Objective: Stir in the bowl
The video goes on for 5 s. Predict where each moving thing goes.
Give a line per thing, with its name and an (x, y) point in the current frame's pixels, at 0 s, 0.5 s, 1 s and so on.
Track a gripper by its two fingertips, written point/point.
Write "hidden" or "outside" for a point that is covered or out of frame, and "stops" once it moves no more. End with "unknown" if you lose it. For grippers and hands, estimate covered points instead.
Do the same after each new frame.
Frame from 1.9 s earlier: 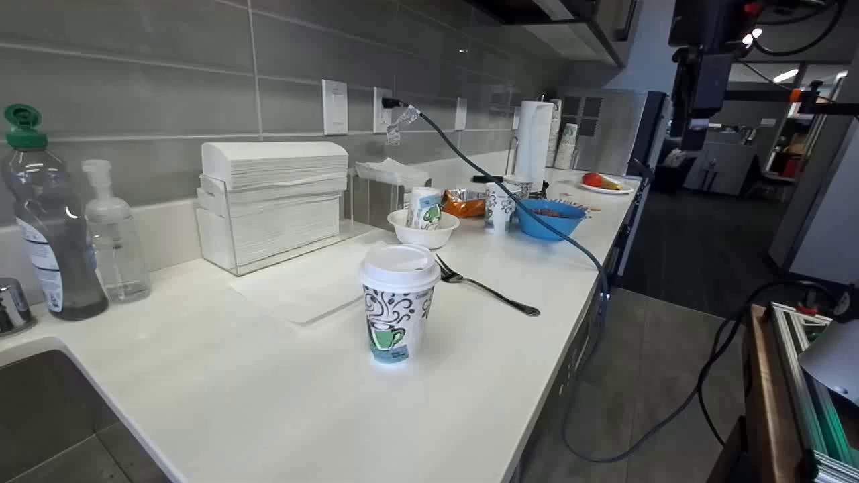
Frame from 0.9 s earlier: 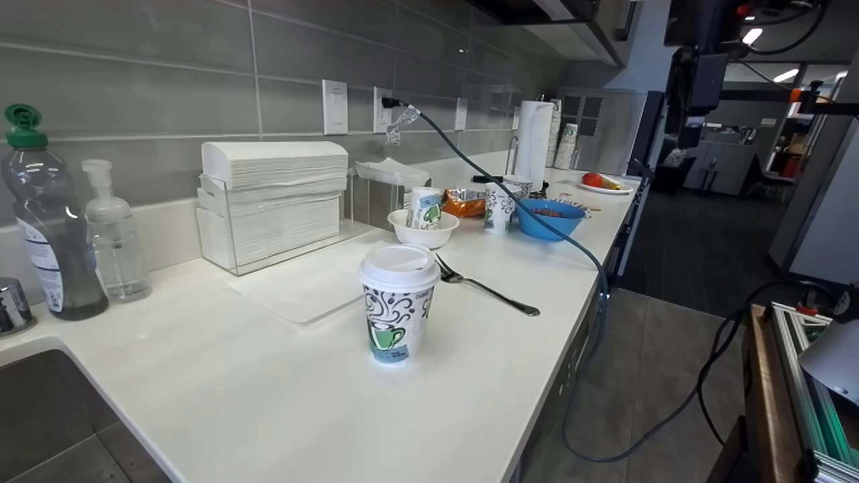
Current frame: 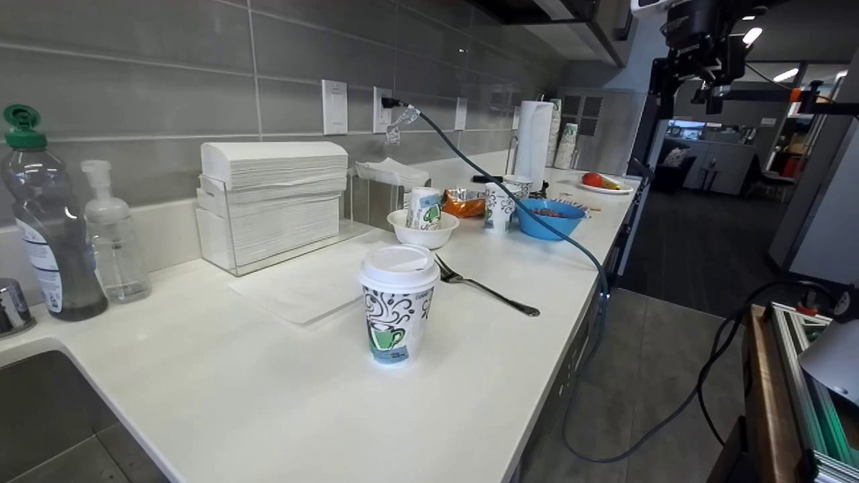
gripper: (667, 120)/(711, 116) (667, 120)/(711, 115) (669, 114)/(708, 110) (655, 112)/(688, 114) (628, 140)/(650, 148) (627, 140)/(648, 149) (619, 142)/(639, 151) (596, 161)/(613, 170) (590, 173)/(607, 181) (587, 173)/(604, 182) (580, 180)/(598, 190)

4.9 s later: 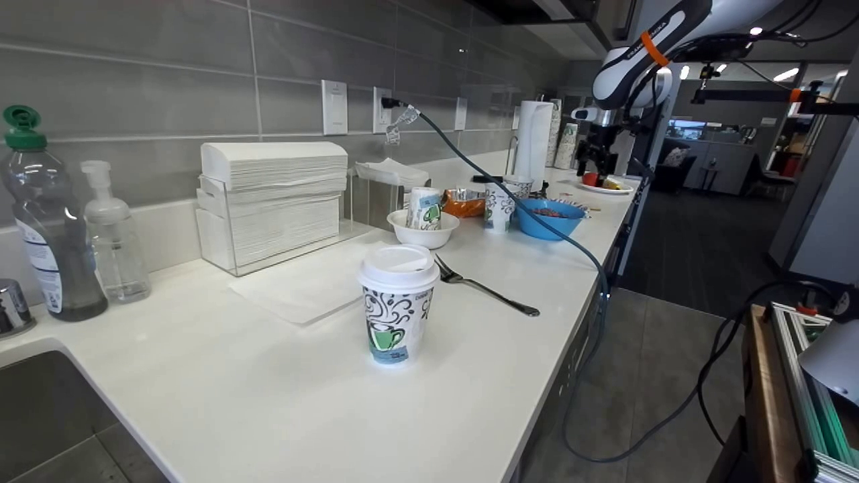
clear plastic spoon: (568, 200) (568, 200) (568, 200) (568, 200) (568, 200) (568, 200) (568, 200) (574, 196) (580, 191) (579, 187) (568, 177)
gripper: (581, 176)/(598, 186) (578, 190)/(592, 198) (569, 197)/(584, 206) (569, 200)/(581, 208) (571, 205)/(579, 210) (571, 208)/(573, 209) (570, 203)/(572, 205) (577, 194)/(580, 196) (585, 185)/(589, 186) (586, 177)/(589, 178) (572, 175)/(576, 176)

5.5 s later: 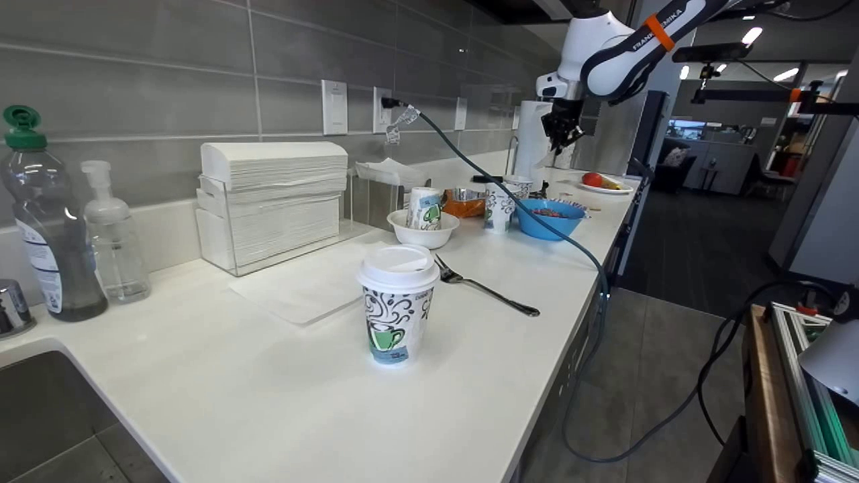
clear plastic spoon: (553, 164) (542, 163) (538, 165) (538, 164) (536, 165) (535, 164) (531, 168) (526, 174) (521, 179) stops
gripper: (554, 151)/(557, 153) (539, 153)/(542, 155) (536, 155)/(539, 156) (536, 154)/(539, 156) (532, 153)/(536, 155) (537, 151)/(541, 152) (527, 161)/(530, 162) (522, 167)/(526, 168) (519, 165)/(530, 168) (508, 159)/(534, 166) (519, 134)/(540, 146)

